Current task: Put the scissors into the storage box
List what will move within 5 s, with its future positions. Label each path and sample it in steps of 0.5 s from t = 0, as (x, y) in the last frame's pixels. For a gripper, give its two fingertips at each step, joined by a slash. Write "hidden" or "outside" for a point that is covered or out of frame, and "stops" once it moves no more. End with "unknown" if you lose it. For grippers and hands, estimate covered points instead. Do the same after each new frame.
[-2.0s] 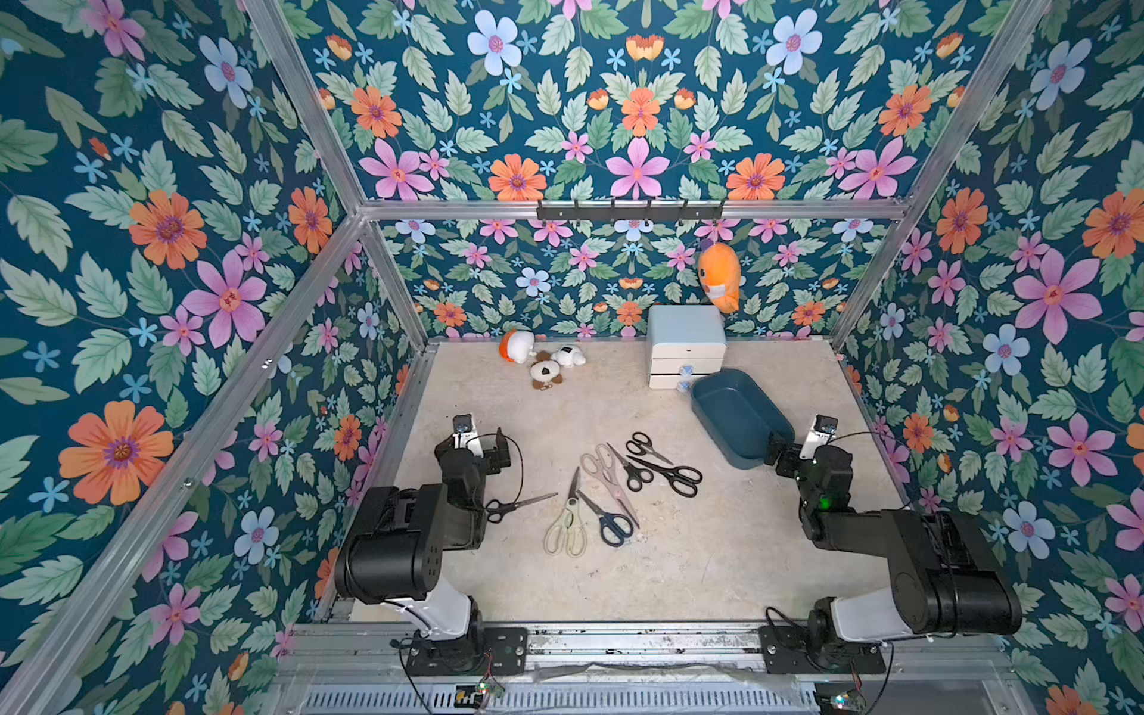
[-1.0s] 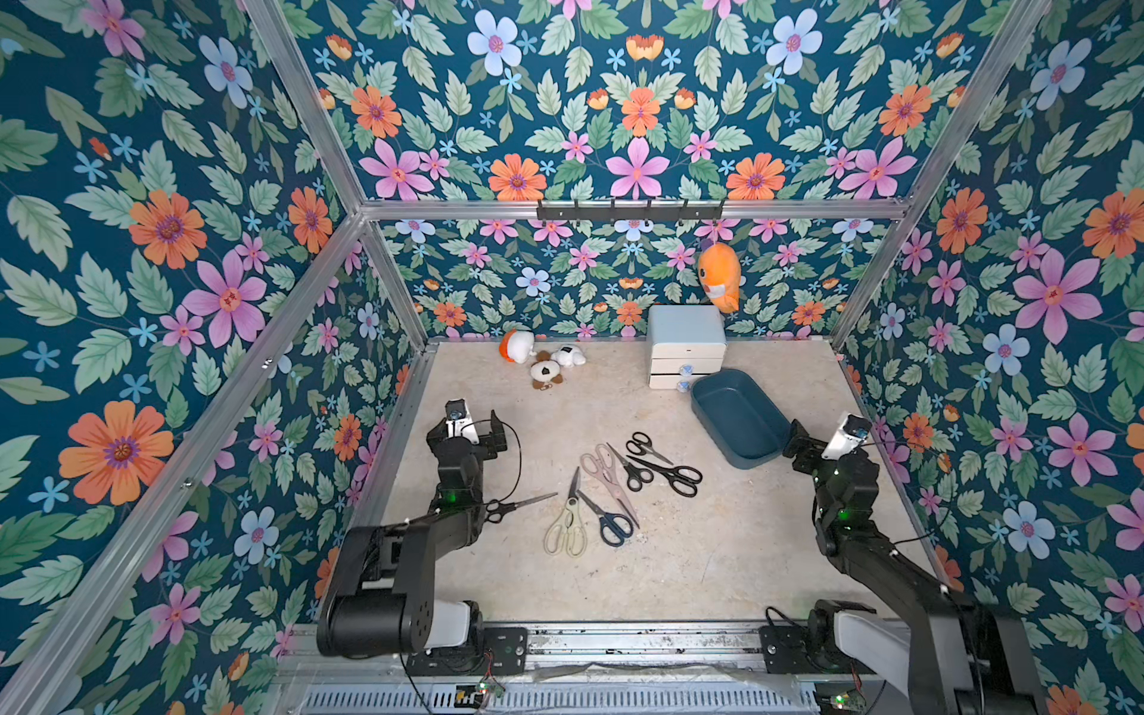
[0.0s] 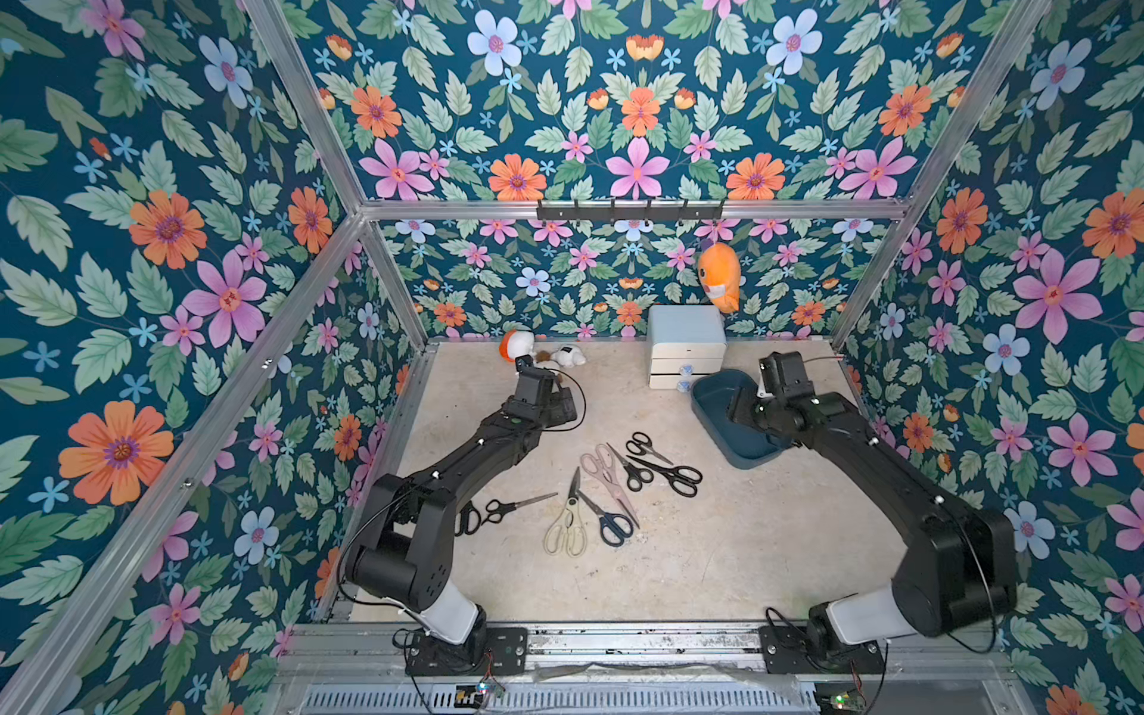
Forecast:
teal storage box: (740, 418) (740, 418) (741, 421) (744, 432) (749, 458) stops
left gripper: (536, 400)/(568, 400) (547, 414)/(579, 412) (546, 412)/(578, 409) (540, 424)/(573, 422) (542, 427)/(576, 425) (542, 429)/(576, 427) (536, 434)/(570, 433) (533, 437)/(568, 435) stops
right gripper: (735, 400)/(758, 408) (713, 395)/(739, 398) (703, 409)/(720, 409) (703, 428)/(712, 428) (704, 456)/(713, 456) (681, 458)/(703, 458) (669, 479)/(688, 472) (671, 485)/(690, 476) (674, 490)/(692, 481) (676, 490)/(687, 483) (675, 483)/(682, 479)

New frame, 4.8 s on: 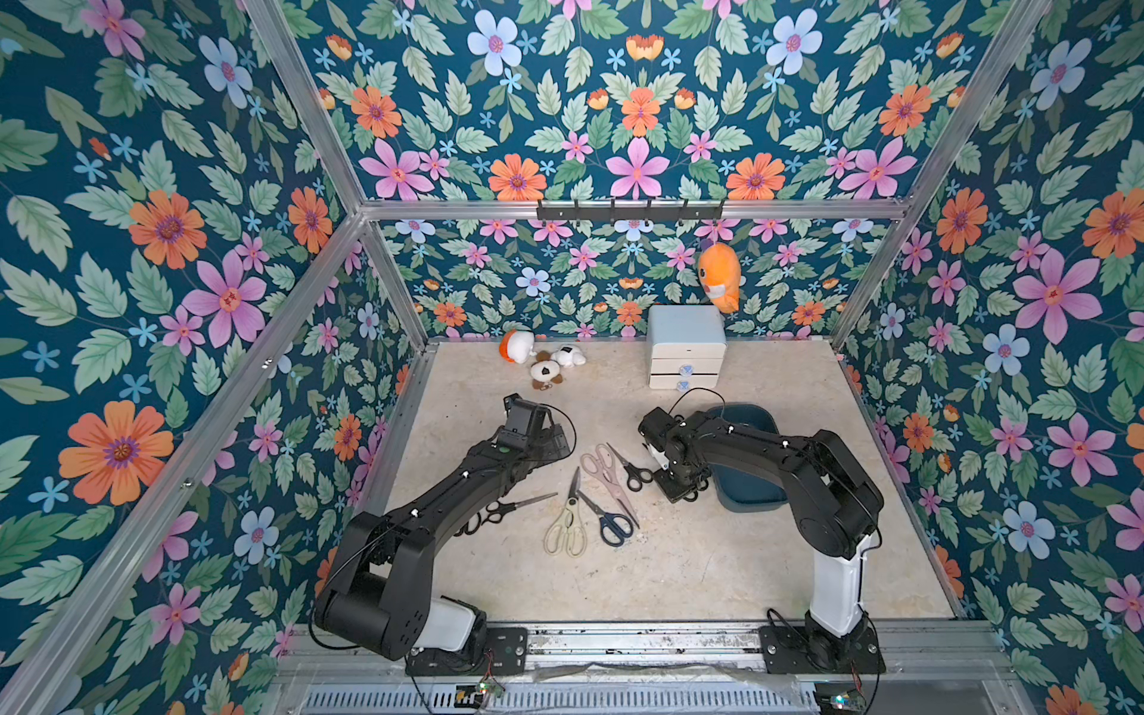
large black scissors: (681, 472) (679, 458) (711, 451) (745, 449) (739, 464) (737, 472) stops
right gripper: (677, 490)/(685, 484) (672, 474)/(679, 470) (702, 466)/(709, 463) (737, 459)/(744, 458) (731, 473)/(738, 471) (725, 478)/(739, 477) (721, 452)/(741, 450) (692, 428)/(713, 426) (672, 419)/(695, 419) stops

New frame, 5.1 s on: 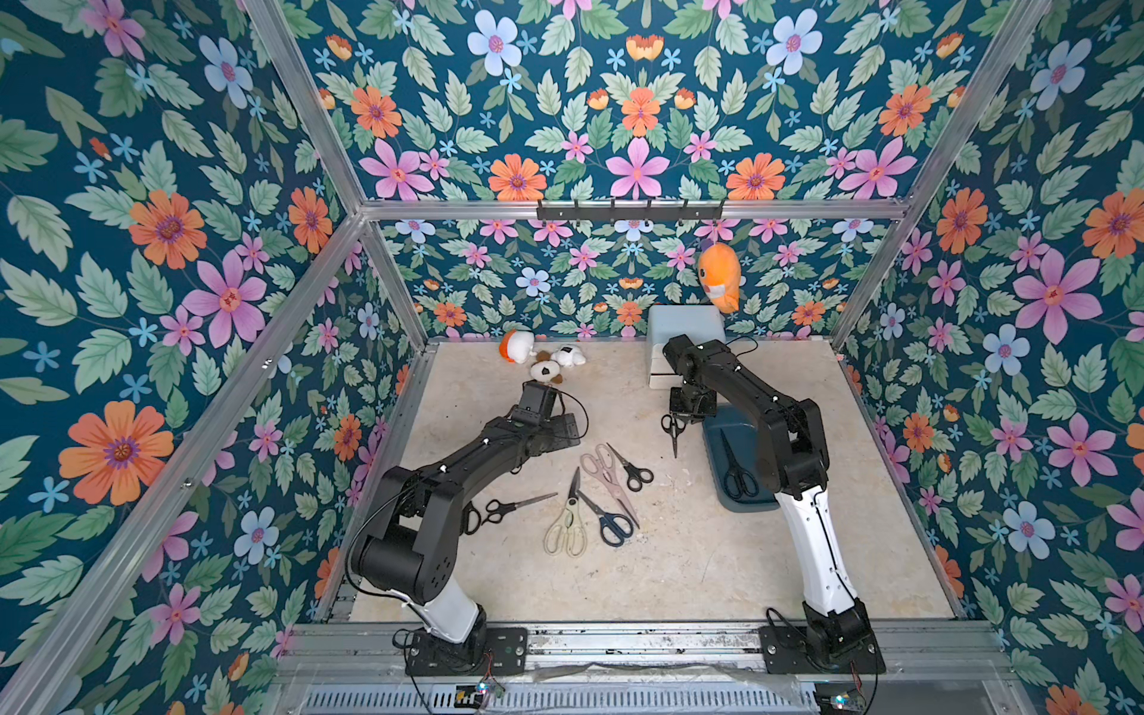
small black scissors: (674, 431) (674, 431) (674, 431) (672, 429) (670, 421) (683, 422) (719, 436) (738, 451) (738, 458) stops
right gripper: (679, 418)/(699, 418) (678, 420)/(696, 420) (679, 420)/(692, 420) (679, 420)/(687, 420) (678, 411)/(685, 411) (692, 411)/(700, 411) (729, 425)/(736, 425) (746, 442)/(753, 442) (743, 449)/(753, 449) (740, 438)/(761, 440) (701, 442)/(725, 443)

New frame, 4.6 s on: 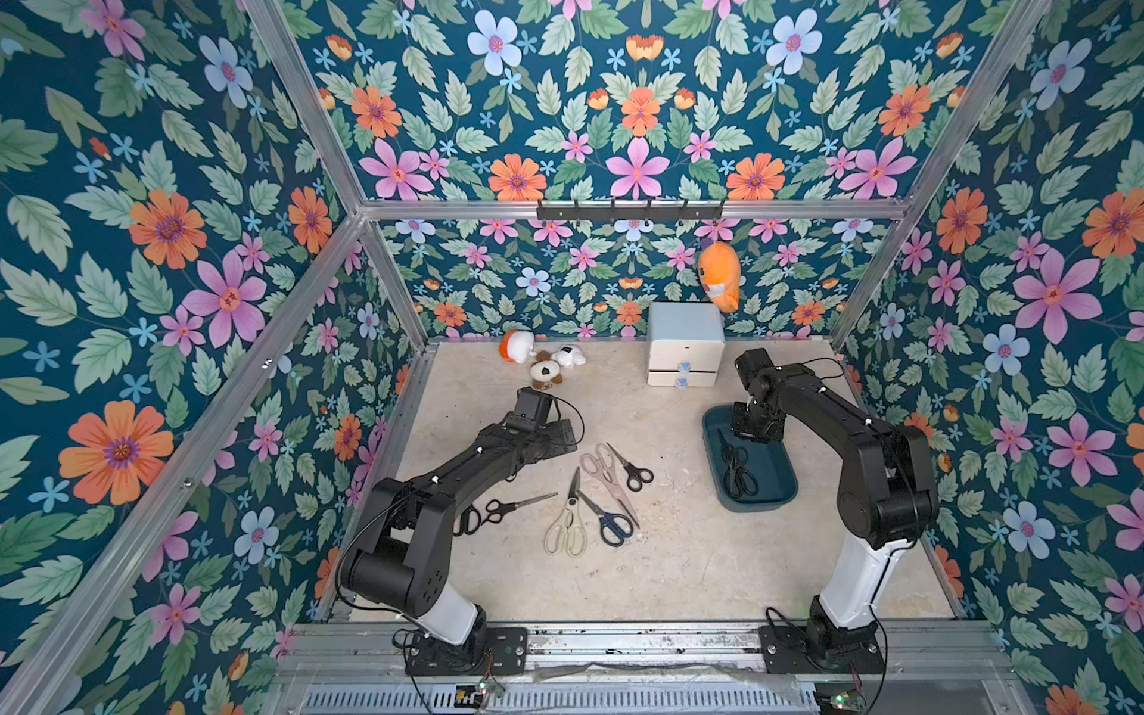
small black scissors: (631, 468) (631, 468) (631, 468) (631, 468) (631, 468) (631, 468) (631, 467) (632, 458) (657, 432) (720, 440) (747, 467)
right gripper: (740, 434)/(763, 438) (692, 443)/(715, 444) (643, 452)/(667, 450) (642, 470)/(663, 465) (642, 475)/(661, 468) (643, 475)/(657, 470) (643, 474)/(650, 471) (645, 463)/(652, 462) (669, 441)/(676, 439) (735, 450)/(742, 449) (763, 474)/(771, 472)

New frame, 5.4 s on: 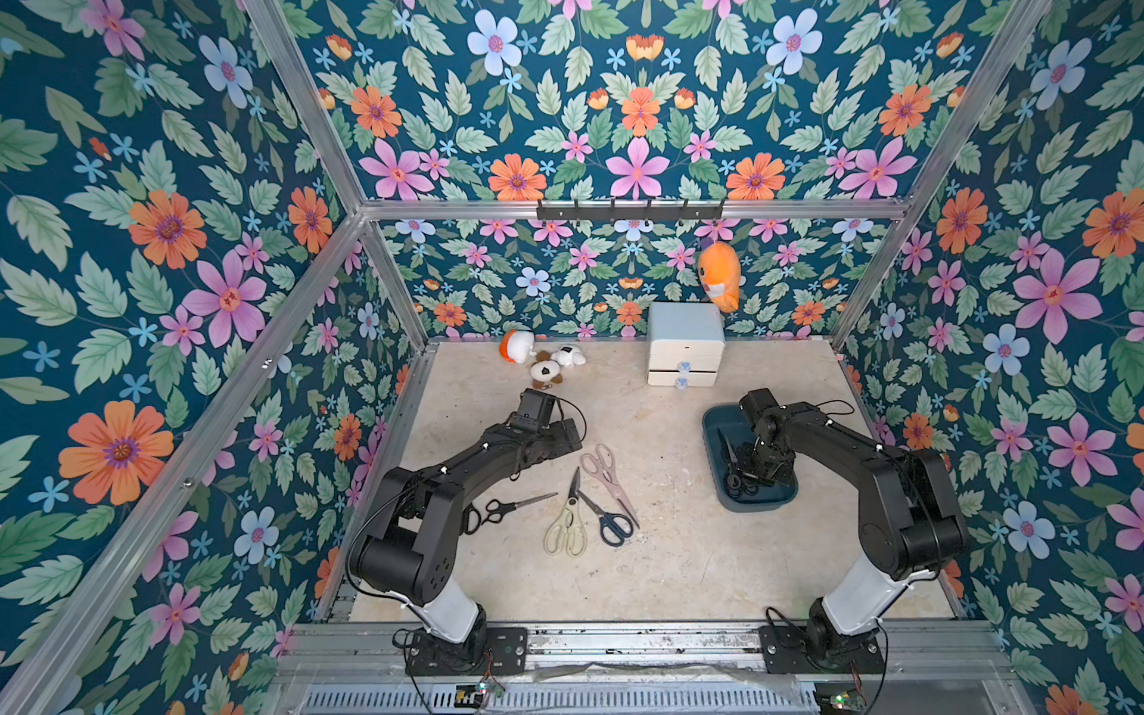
pink scissors: (608, 479) (608, 479) (608, 479) (608, 479) (608, 479) (608, 479) (608, 479) (609, 479) (624, 467) (676, 463) (727, 459)
left gripper: (540, 438)/(576, 436) (540, 440)/(576, 438) (541, 438)/(577, 436) (527, 447)/(563, 445) (508, 456)/(543, 452) (508, 456)/(543, 452) (508, 456)/(543, 453) (508, 457)/(543, 454) (511, 452)/(545, 449) (525, 448)/(560, 445) (538, 443)/(574, 442)
right gripper: (754, 475)/(761, 474) (747, 470)/(765, 468) (710, 443)/(732, 444) (635, 442)/(658, 442) (608, 445)/(629, 442) (605, 453)/(625, 447) (605, 455)/(621, 450) (607, 455)/(617, 452) (618, 442)/(626, 438) (677, 438)/(684, 436) (735, 434)/(742, 434)

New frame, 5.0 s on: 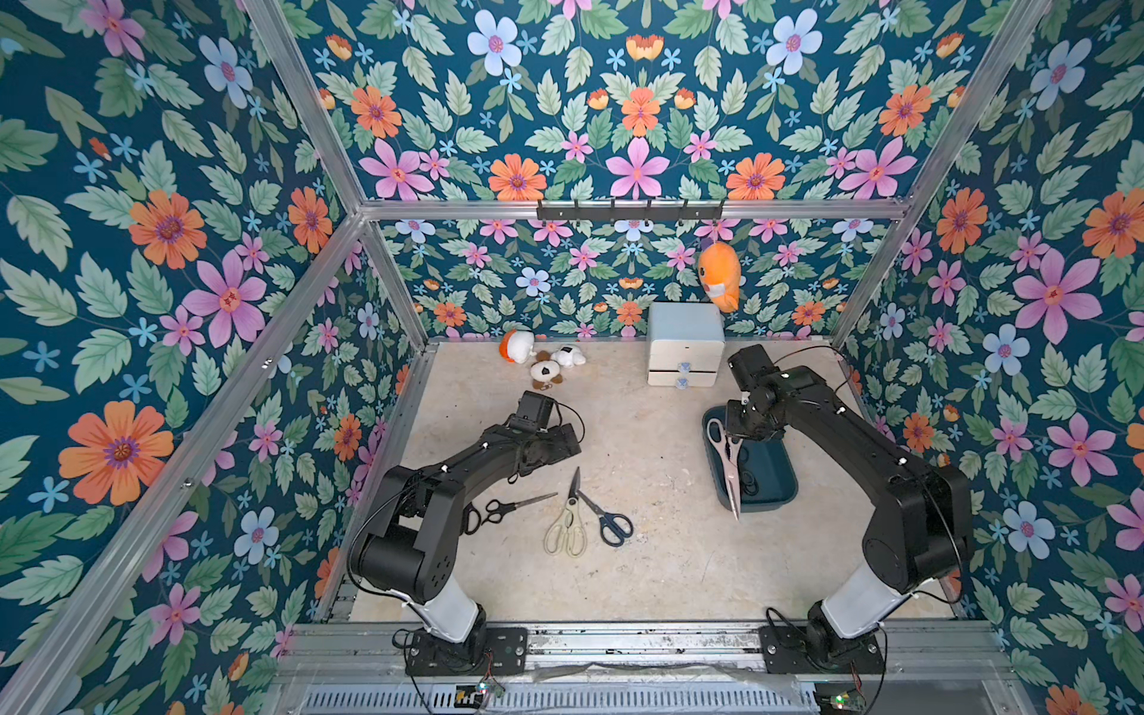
left gripper: (538, 443)/(574, 442) (538, 443)/(574, 442) (534, 447)/(570, 445) (533, 449)/(568, 447) (533, 449)/(568, 447) (534, 450)/(570, 449) (530, 456)/(566, 454) (524, 459)/(560, 458) stops
right gripper: (735, 434)/(742, 434) (756, 431)/(764, 431) (751, 433)/(758, 433) (744, 436)/(751, 436) (744, 429)/(763, 433) (685, 449)/(708, 449) (642, 488)/(664, 483) (613, 518)/(635, 511) (616, 528)/(636, 518) (618, 531)/(635, 522) (620, 529)/(627, 524)

